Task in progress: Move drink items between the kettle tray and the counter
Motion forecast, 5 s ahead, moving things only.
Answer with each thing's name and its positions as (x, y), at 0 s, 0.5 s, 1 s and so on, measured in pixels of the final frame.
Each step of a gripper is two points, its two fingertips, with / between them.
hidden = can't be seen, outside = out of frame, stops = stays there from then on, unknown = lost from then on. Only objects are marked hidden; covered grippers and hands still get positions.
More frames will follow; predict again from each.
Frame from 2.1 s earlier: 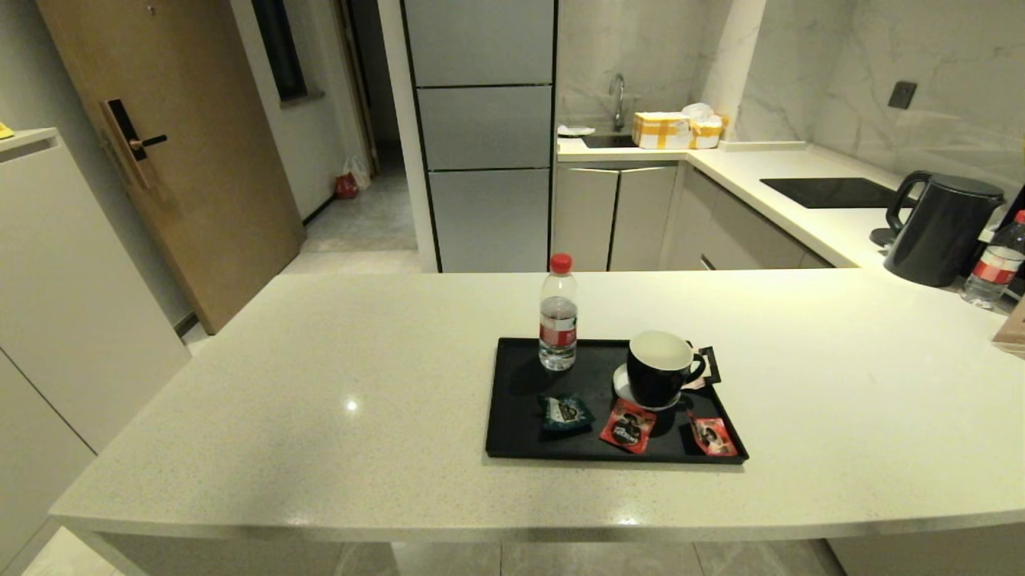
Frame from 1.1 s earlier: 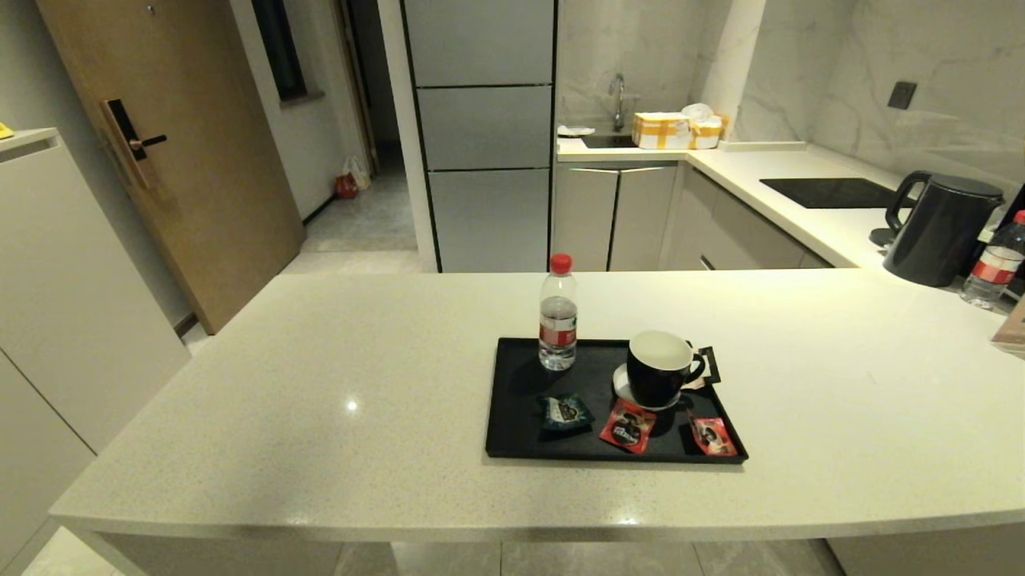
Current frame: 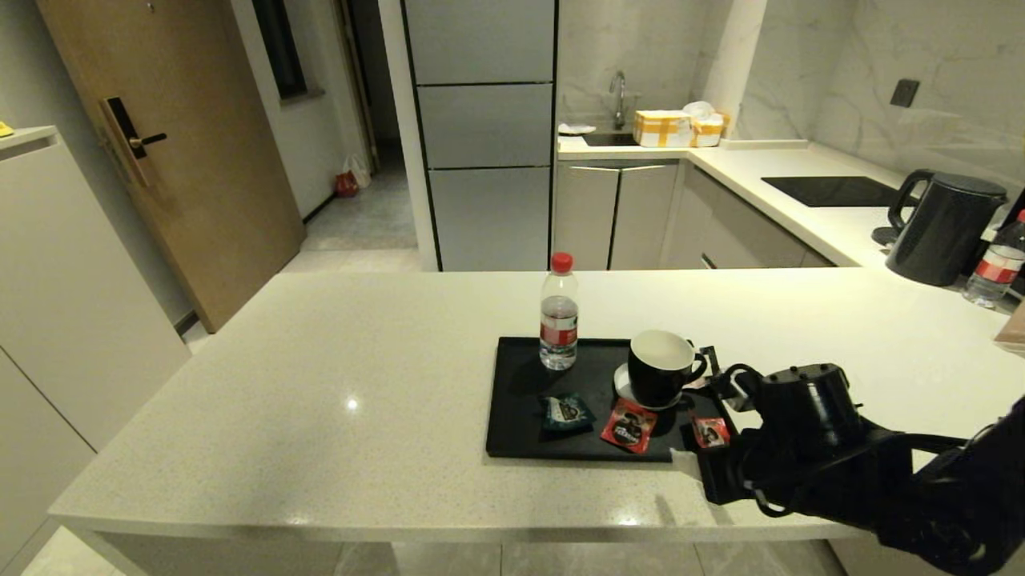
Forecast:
black mug with white interior: (663, 370) (663, 370) (663, 370) (663, 370) (665, 368) (668, 367) (671, 365) (700, 350) (734, 334) (767, 332) (773, 350)
robot's right gripper: (677, 457)/(711, 447) (657, 412)/(714, 405) (632, 399)/(692, 393) (629, 385)/(691, 382) (629, 370)/(693, 368) (630, 366)/(694, 364) (636, 366)/(689, 364) (642, 359)/(697, 357) (685, 335)/(742, 339) (737, 325)/(796, 334) (739, 344)/(797, 353)

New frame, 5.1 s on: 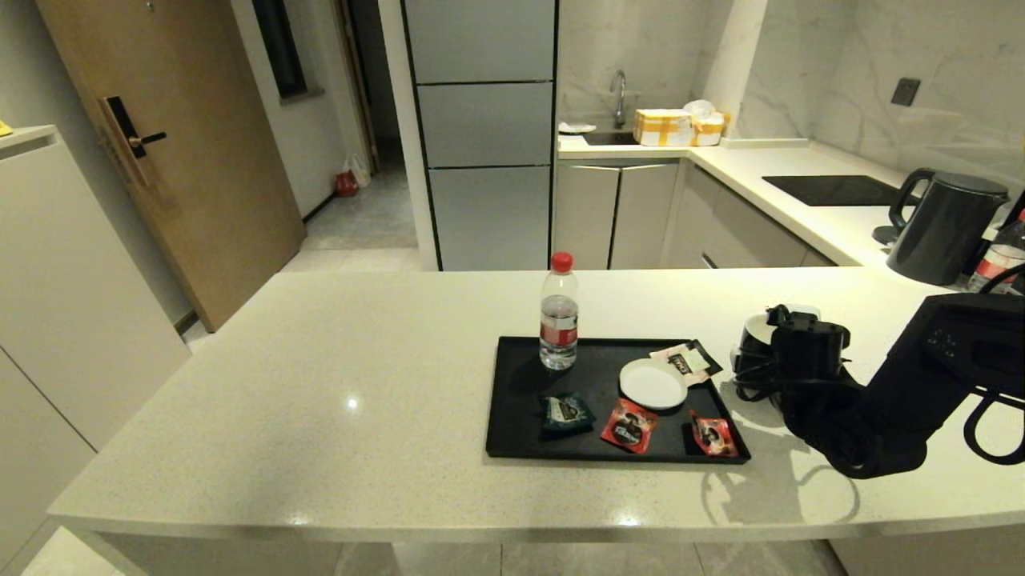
robot's right gripper: (739, 347)/(797, 355) (738, 353)/(795, 361) (737, 355)/(795, 363) (735, 353)/(799, 362) (734, 352)/(801, 362) (737, 358)/(807, 370) (744, 368)/(818, 381) (744, 373)/(821, 385) (786, 372)/(841, 380) (970, 341)/(972, 342) outside

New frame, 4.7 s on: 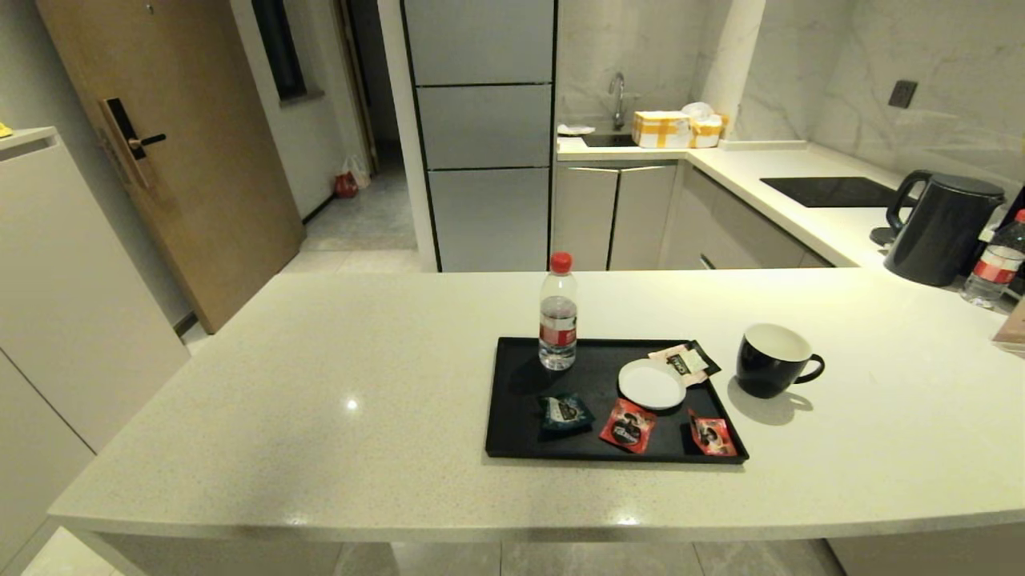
robot's left gripper: outside outside outside outside outside outside outside (305, 361)/(308, 362) (466, 337)/(492, 343) (489, 391)/(539, 407) (518, 407)/(577, 425)

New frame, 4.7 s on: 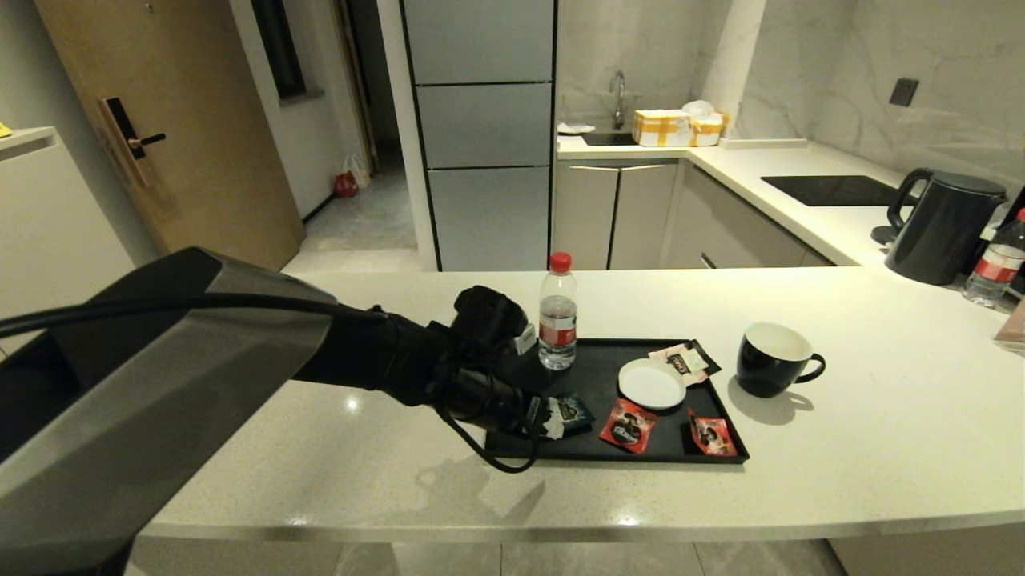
robot's left gripper: (505, 403)/(561, 419) (528, 407)/(588, 426) (532, 395)/(593, 410) (532, 386)/(593, 396) (531, 385)/(592, 396) (536, 390)/(586, 400) (563, 400)/(566, 400) (555, 384)/(558, 384) (466, 361)/(469, 361) (499, 393)/(542, 400) (525, 411)/(585, 425)

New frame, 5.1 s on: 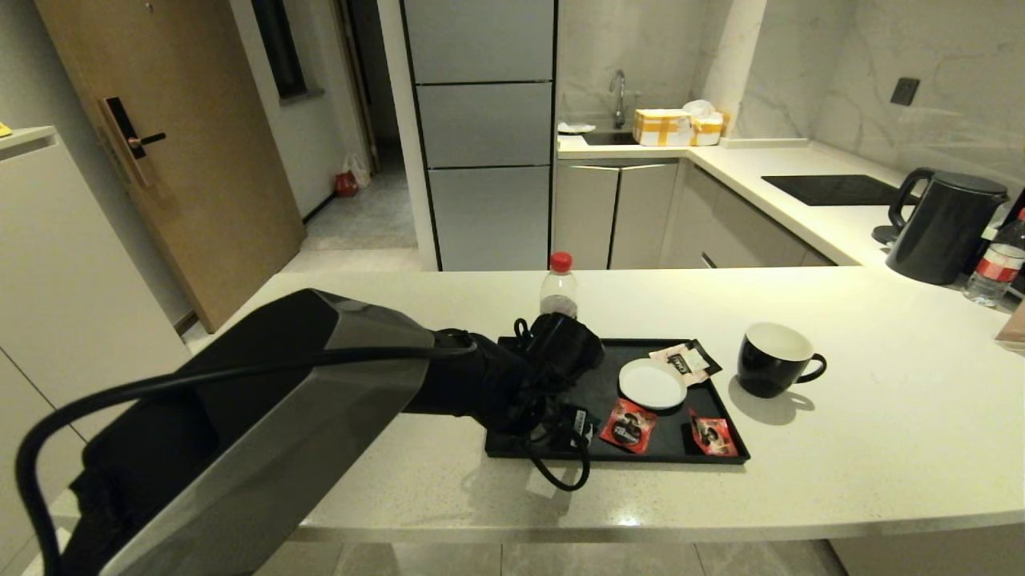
dark teal tea packet: (569, 424) (569, 424) (569, 424) (569, 423) (551, 391) (410, 397) (377, 415) (377, 433) (376, 442) stops
robot's left gripper: (526, 412)/(587, 427) (533, 407)/(598, 420) (541, 399)/(595, 409) (569, 400)/(572, 401) (552, 370)/(555, 371) (398, 360)/(401, 360) (352, 391)/(387, 388) (290, 340)/(348, 332) outside outside outside

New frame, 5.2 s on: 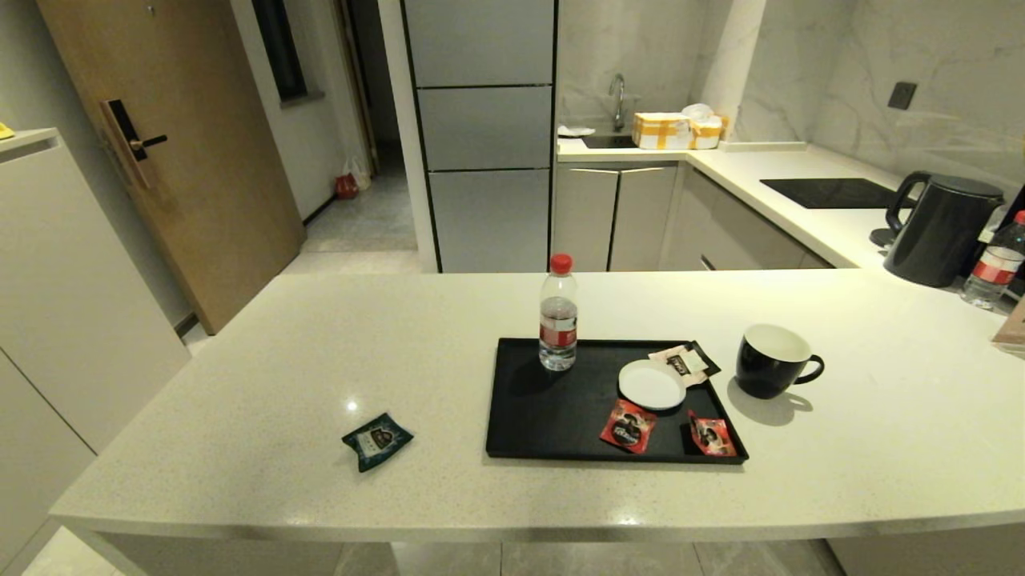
robot's left gripper: outside outside outside outside outside (32, 467)/(37, 467) (291, 430)/(294, 429) (365, 440)/(380, 435) (350, 436)/(400, 419) (338, 438)/(402, 414) (340, 439)/(407, 411)

